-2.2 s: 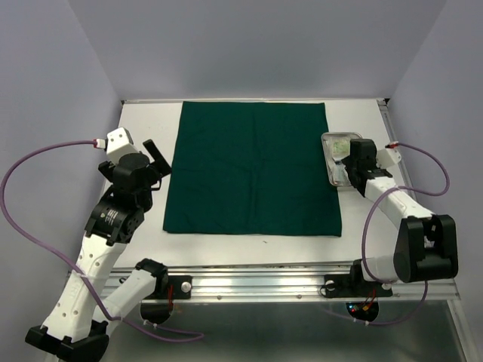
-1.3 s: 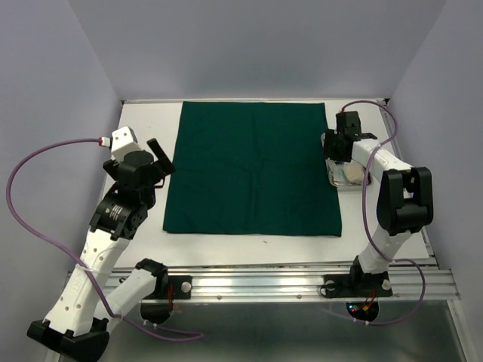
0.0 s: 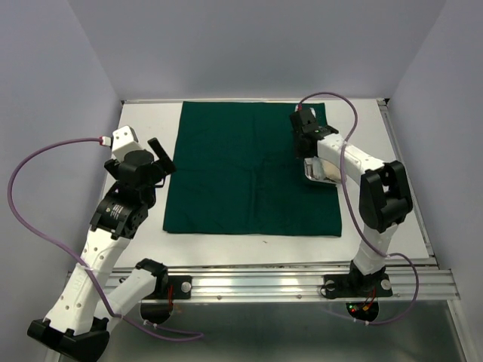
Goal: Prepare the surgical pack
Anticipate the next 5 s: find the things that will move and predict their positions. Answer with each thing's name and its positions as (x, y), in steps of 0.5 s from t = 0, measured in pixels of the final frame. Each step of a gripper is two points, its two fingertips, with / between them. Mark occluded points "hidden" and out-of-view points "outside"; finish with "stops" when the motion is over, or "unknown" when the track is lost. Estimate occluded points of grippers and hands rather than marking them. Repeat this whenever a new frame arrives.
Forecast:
metal tray of supplies: (323, 155) (300, 152) (286, 143) (277, 138) (275, 138) (275, 138) (275, 138) (275, 138) (275, 138) (274, 139) (269, 142)
robot's right gripper: (304, 153)/(304, 153) (274, 156)/(275, 156) (271, 148)/(271, 148) (262, 148)/(262, 148) (253, 143)/(267, 132) (285, 108)/(303, 107) (317, 101)/(333, 107) (311, 110)/(326, 115) (312, 112)/(312, 112) (274, 112)/(274, 112) (263, 134)/(263, 134)

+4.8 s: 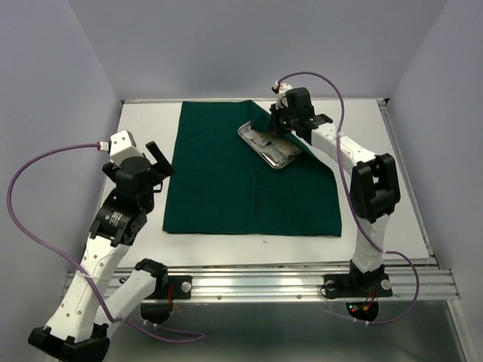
robot's left gripper: (134, 169)/(162, 156) (134, 173)/(162, 160) (142, 173)/(170, 161) (189, 165)/(212, 157) (225, 168)/(242, 159) (239, 161)/(254, 153) (241, 162)/(253, 156) (251, 155)/(251, 155) (248, 158)/(248, 158) stops
robot's right gripper: (267, 127)/(267, 127) (255, 145)/(256, 144) (249, 156)/(257, 152) (295, 134)/(307, 135) (310, 141)/(322, 144) (313, 145)/(326, 147) (313, 146)/(326, 149) (313, 147)/(326, 150) (329, 184)/(339, 190) (330, 219)/(344, 236) (325, 226)/(334, 236)

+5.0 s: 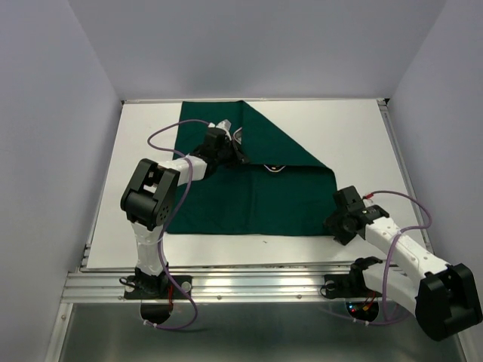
dark green drape: (246, 173) (244, 172) (234, 164) (229, 162) (226, 161) (224, 161) (222, 161) stops
robot's left gripper: (248, 160)/(248, 160) (248, 160)/(248, 160) (248, 162)/(248, 162) (247, 165)/(247, 165) (246, 169)/(246, 169) (246, 170)/(246, 170) (243, 171)/(243, 171) (242, 172)/(242, 172) (229, 182)/(234, 180) (203, 179)/(208, 177) (206, 174)/(211, 171)
robot's right gripper: (325, 226)/(334, 236) (321, 207)/(321, 207) (290, 139)/(290, 139) (258, 128)/(258, 128) (237, 116)/(237, 116) (230, 123)/(230, 123) (222, 124)/(222, 124) (222, 131)/(222, 131) (220, 134)/(220, 134) (219, 135)/(219, 135) (210, 134)/(220, 132)

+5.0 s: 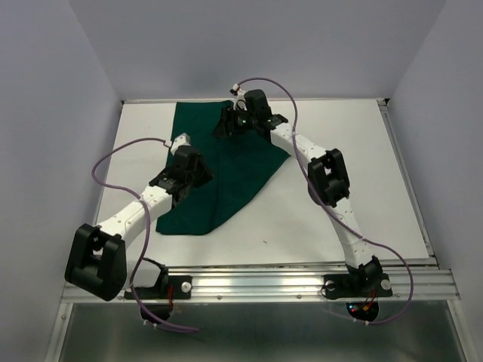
dark green drape: (219, 162) (219, 162) (219, 162) (222, 170) (231, 180) (232, 181) (235, 182) (242, 183) stops
robot's left gripper: (207, 174)/(212, 171) (204, 171)/(207, 169) (211, 184)/(211, 184) (227, 191)/(227, 191) (253, 206)/(253, 206) (234, 208)/(234, 208) (211, 187)/(211, 187) (194, 178)/(194, 178) (160, 170)/(175, 160) (156, 163)/(169, 154) (165, 153)/(165, 153)
robot's right gripper: (210, 133)/(220, 131) (233, 113)/(251, 111) (259, 146)/(278, 147) (262, 159)/(281, 161) (273, 192)/(294, 197) (269, 202)/(279, 205) (276, 203)/(276, 203) (297, 196)/(297, 196) (286, 188)/(307, 192) (298, 186)/(321, 191) (302, 189)/(325, 195)

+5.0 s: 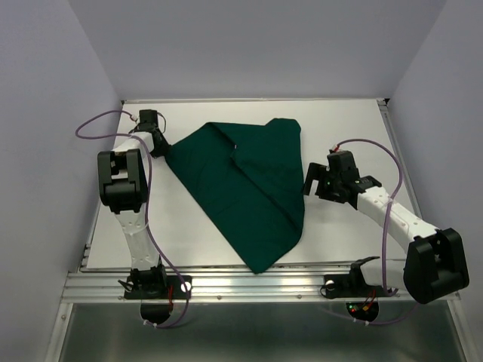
dark green drape: (245, 184) (249, 185) (260, 191) (266, 192) (269, 192) stops
robot's left gripper: (164, 153)/(164, 153) (181, 134)/(181, 134) (252, 121)/(252, 121) (285, 132)/(285, 132) (294, 138)/(294, 138) (299, 141)/(299, 141) (298, 145)/(310, 145) (297, 113)/(311, 114) (225, 130)/(240, 129) (212, 188)/(226, 187) (204, 185)/(218, 183)
robot's right gripper: (302, 189)/(325, 195) (305, 188)/(328, 194) (307, 187)/(330, 194) (308, 194)/(332, 202) (308, 202)/(331, 210) (307, 194)/(329, 204) (314, 193)/(336, 204) (311, 184)/(333, 194) (297, 180)/(316, 186) (270, 233)/(286, 233) (258, 266)/(277, 255)

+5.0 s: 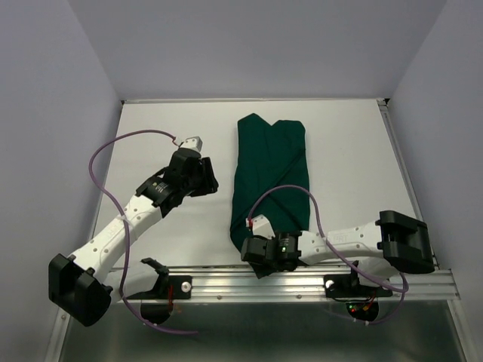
dark green drape: (270, 192) (270, 192) (270, 192) (269, 189) (269, 173) (270, 158) (270, 152) (269, 149) (267, 144) (268, 140) (270, 138)
robot's right gripper: (258, 266)/(277, 255) (259, 263)/(275, 252) (261, 261)/(274, 252) (265, 255)/(266, 255) (266, 204)/(267, 204) (273, 143)/(274, 143) (271, 125)/(271, 125) (271, 115)/(272, 114) (274, 108)/(274, 108) (276, 104)/(276, 104) (285, 102)/(288, 101)

